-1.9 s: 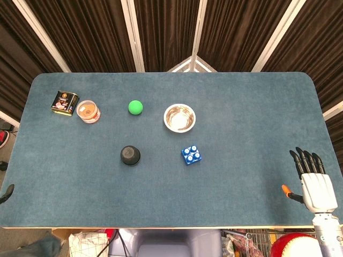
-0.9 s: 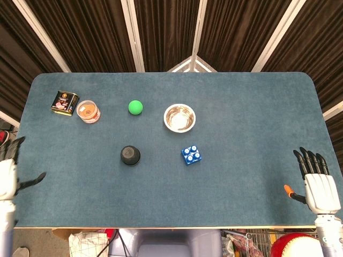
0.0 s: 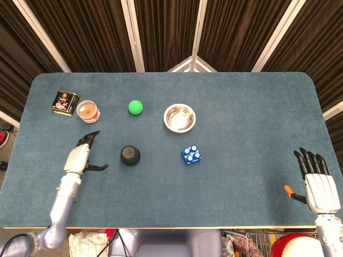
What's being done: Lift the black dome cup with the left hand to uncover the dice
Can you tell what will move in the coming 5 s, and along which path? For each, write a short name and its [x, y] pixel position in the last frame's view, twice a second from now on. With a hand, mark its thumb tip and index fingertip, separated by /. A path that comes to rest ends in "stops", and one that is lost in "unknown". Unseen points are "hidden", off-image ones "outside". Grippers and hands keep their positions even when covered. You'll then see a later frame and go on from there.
black dome cup: [130, 155] [130, 155] [130, 155] [130, 155] [131, 156] [130, 151] [119, 144] [121, 150] [133, 170] [109, 153] [92, 136]
black dice cup base: [131, 156] [131, 156] [131, 156] [131, 156] [132, 157] [130, 152] [120, 144] [122, 151] [134, 171] [110, 154] [93, 137]
left robot hand: [108, 165]/[99, 131] [125, 168]/[120, 135] [129, 169]/[125, 136] [134, 170]/[129, 138] [134, 169]/[132, 143] [132, 164]/[129, 139] [121, 155]/[121, 132] [124, 163]/[122, 137] [133, 185]/[132, 153] [107, 169]/[109, 138] [91, 153]/[95, 122]
right robot hand: [286, 186]/[295, 151] [287, 184]/[296, 149] [288, 184]/[297, 149] [287, 186]/[296, 151] [286, 186]/[294, 151] [284, 186]/[292, 151] [282, 187]/[290, 152] stops

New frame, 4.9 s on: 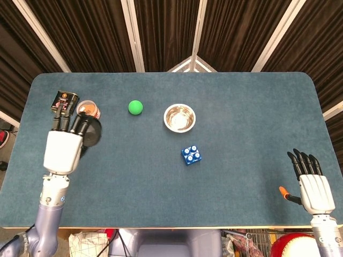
black dome cup: [87, 132] [109, 153] [105, 151] [113, 149] [120, 153] [122, 155] [121, 156] [121, 157] [123, 156] [136, 151] [150, 158]
black dice cup base: [88, 132] [111, 154] [107, 152] [114, 150] [121, 154] [122, 157] stops
left robot hand: [86, 149]/[91, 118] [113, 168]/[109, 138] [109, 164]/[106, 138] [117, 161]/[113, 137] [122, 165]/[121, 141] [121, 169]/[125, 143] [119, 167]/[123, 141] [119, 169]/[124, 144] [121, 168]/[125, 143] [134, 163]/[137, 139] [148, 170]/[153, 147]

